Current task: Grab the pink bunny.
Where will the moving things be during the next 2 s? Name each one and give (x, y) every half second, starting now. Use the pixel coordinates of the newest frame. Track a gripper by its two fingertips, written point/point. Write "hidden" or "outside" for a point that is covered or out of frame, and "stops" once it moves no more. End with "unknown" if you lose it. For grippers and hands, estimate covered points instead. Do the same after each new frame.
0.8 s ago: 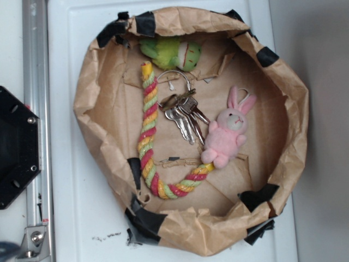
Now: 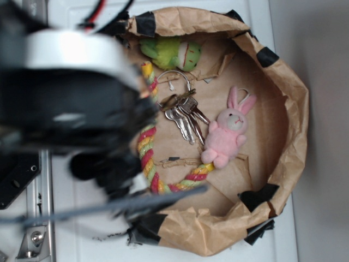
robot's right gripper: (91, 91)/(112, 161) (180, 106)/(223, 141) (210, 133)/(246, 166) (234, 132)/(258, 161) (220, 122)/(231, 160)

